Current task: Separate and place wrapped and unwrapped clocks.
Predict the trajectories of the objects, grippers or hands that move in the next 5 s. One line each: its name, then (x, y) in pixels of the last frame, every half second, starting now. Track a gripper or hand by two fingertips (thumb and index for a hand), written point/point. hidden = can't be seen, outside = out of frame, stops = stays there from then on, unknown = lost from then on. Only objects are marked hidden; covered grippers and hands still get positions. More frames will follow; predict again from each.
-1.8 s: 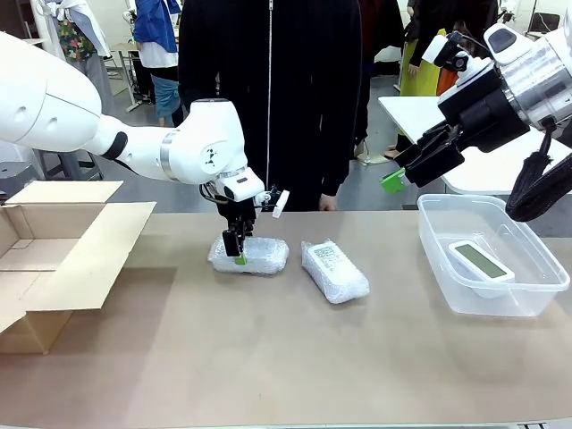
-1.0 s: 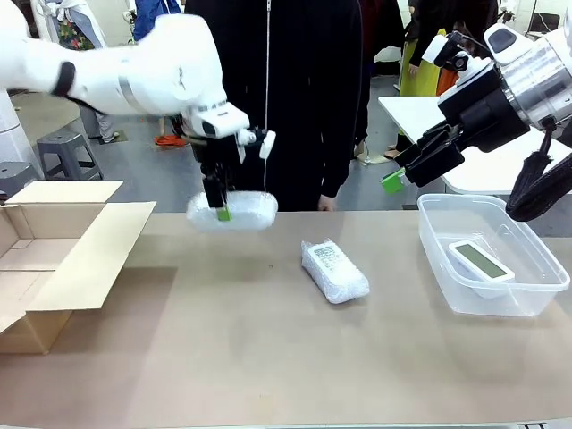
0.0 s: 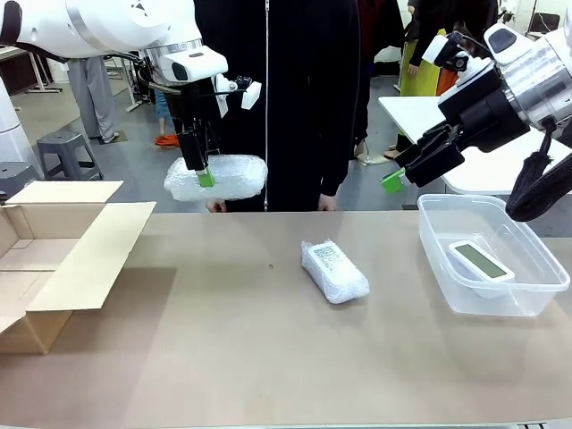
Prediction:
bubble-wrapped white clock: (216, 177) (216, 177) (216, 177) (184, 159) (81, 154) (25, 204) (12, 241) (21, 258) (23, 269) (23, 278) (22, 283)
robot's left gripper: (210, 187)/(219, 171) (210, 187)/(219, 170) (210, 187)/(219, 170) (187, 170)/(188, 155) (92, 158)/(70, 154) (40, 203)/(8, 204) (27, 240)/outside (41, 255)/(8, 254) (44, 253)/(6, 252) (46, 249)/(6, 249) (38, 238)/outside

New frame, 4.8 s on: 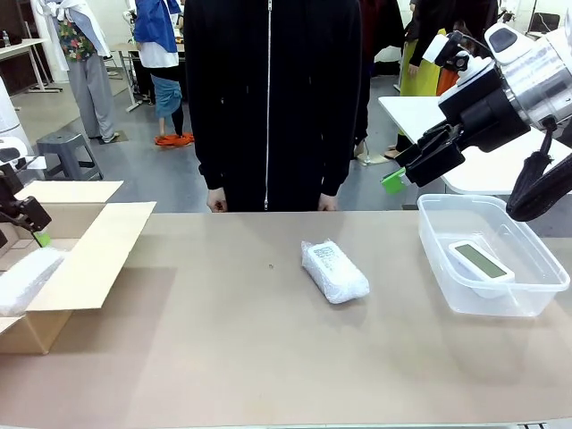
robot's left gripper: (44, 246)/(4, 247) (17, 204)/outside outside (6, 166)/outside (1, 160)/outside (1, 160)/outside (1, 160)/outside (44, 135)/(8, 132) (110, 148)/(95, 136) (129, 205)/(125, 181) (126, 191)/(123, 169)

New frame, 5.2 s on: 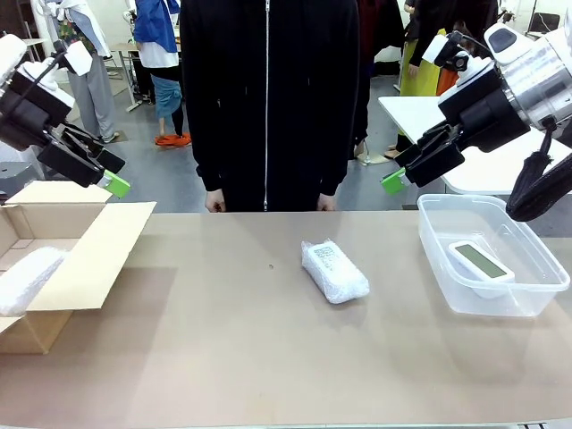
hand on the left: (223, 211)/(217, 214) (228, 211)/(222, 214) (235, 210)/(228, 213) (240, 209)/(234, 213) (233, 207)/(228, 210) (227, 206)/(222, 209) (225, 208)/(220, 211) stops
hand on the right: (319, 211)/(324, 214) (315, 181)/(333, 183) (312, 182)/(330, 203) (310, 183)/(327, 206) (308, 182)/(325, 205) (305, 182)/(322, 204) (303, 181)/(321, 204) (301, 181)/(320, 203) (301, 179)/(319, 200) (303, 177)/(317, 195) (318, 180)/(327, 191)
robot's left gripper: (127, 192)/(123, 169) (127, 192)/(124, 170) (127, 192)/(124, 170) (127, 192)/(124, 170) (127, 192)/(124, 170) (127, 192)/(124, 170) (241, 211)/(226, 192) (315, 244)/(277, 244) (318, 244)/(279, 245) (336, 236)/(294, 243) (350, 243)/(307, 257)

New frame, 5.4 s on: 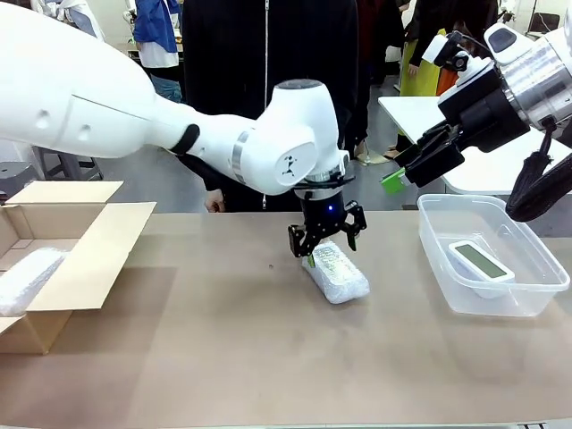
bubble-wrapped clock with visible display: (335, 272) (335, 272) (335, 272) (335, 272) (335, 272) (336, 272) (329, 259) (292, 218) (256, 177) stops
hand on the right: (321, 204)/(326, 209) outside outside outside outside outside outside outside (308, 63)/(304, 72) (307, 97)/(304, 106) (317, 172)/(319, 179)
robot's left gripper: (354, 251)/(315, 267) (350, 263)/(314, 280) (350, 256)/(315, 272) (355, 259)/(320, 273) (352, 267)/(317, 280) (346, 271)/(324, 280) (346, 258)/(317, 269) (300, 191)/(266, 201) (278, 170)/(238, 177) stops

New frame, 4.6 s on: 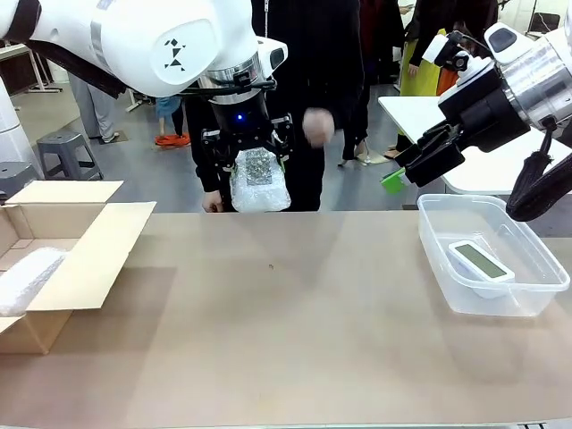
bubble-wrapped clock with visible display: (259, 178) (259, 179) (259, 179) (150, 157) (21, 180) (20, 202) (23, 200) (2, 199) (5, 210) (13, 222) (10, 232)
hand on the right: (307, 114)/(306, 123) (319, 187)/(322, 193) (322, 203)/(325, 209) stops
robot's left gripper: (282, 172)/(242, 179) (282, 172)/(242, 179) (282, 172)/(242, 179) (193, 150)/(151, 155) (49, 176)/outside (57, 192)/(12, 199) (50, 192)/(4, 199) (19, 193)/outside (25, 207)/outside (39, 219)/outside (35, 230)/outside

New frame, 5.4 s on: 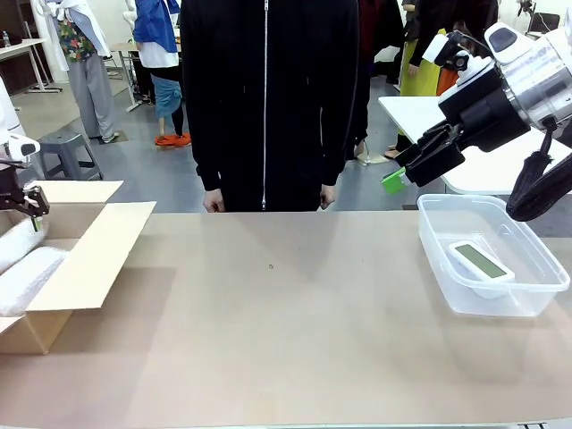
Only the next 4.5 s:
robot's left gripper: (35, 231)/outside (32, 233)/outside (0, 216)/outside outside outside outside outside outside (15, 141)/outside (95, 169)/(51, 172)

